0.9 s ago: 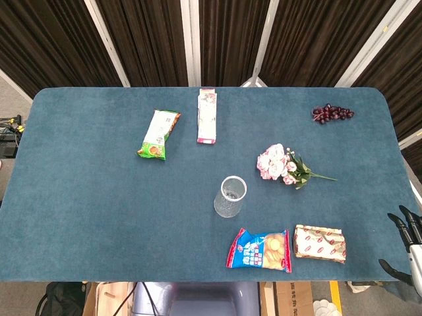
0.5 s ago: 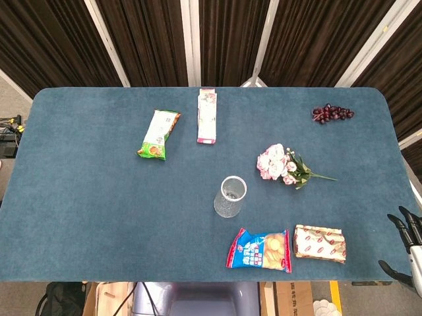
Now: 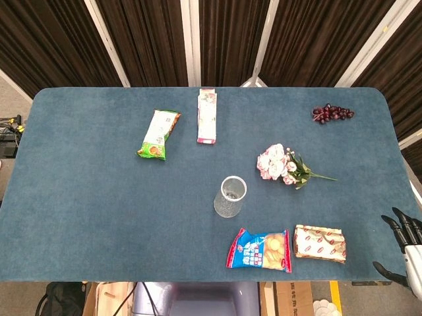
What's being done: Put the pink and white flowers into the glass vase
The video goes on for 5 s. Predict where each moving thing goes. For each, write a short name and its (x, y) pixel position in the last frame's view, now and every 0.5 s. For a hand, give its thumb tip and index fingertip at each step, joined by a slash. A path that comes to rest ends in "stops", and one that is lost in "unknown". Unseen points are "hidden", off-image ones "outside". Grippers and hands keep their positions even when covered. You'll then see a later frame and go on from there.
pink and white flower bouquet: (286, 167) (286, 167) (286, 167) (286, 167) (286, 167) (286, 167) (286, 168) (286, 167) (280, 141) (301, 105) (275, 106)
five-fingered robot hand: (373, 262)/(382, 216) (351, 238)/(355, 192) (321, 209)/(321, 167) (300, 194)/(300, 156) (288, 185)/(289, 148) (282, 182)/(283, 147) (283, 179)/(282, 154) (284, 175)/(284, 152) (281, 151)/(286, 130) (294, 109)/(306, 94) (268, 110)/(282, 95)

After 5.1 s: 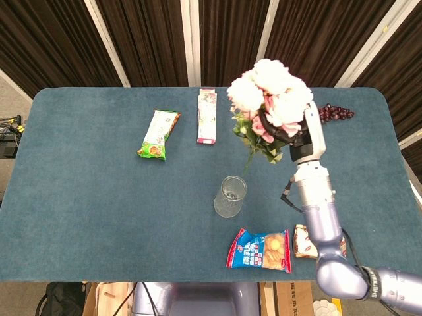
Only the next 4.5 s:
pink and white flower bouquet: (268, 108) (245, 128) (245, 142) (238, 158) (232, 166) (228, 175) (228, 178) stops
five-fingered robot hand: (261, 113)/(275, 97) (239, 134)/(251, 116) (240, 147)/(249, 129) (234, 161)/(243, 143) (229, 169)/(237, 150) (232, 189)/(227, 142) (255, 204)/(257, 156) (293, 210)/(296, 165) (351, 233)/(359, 190) (372, 245)/(380, 202)

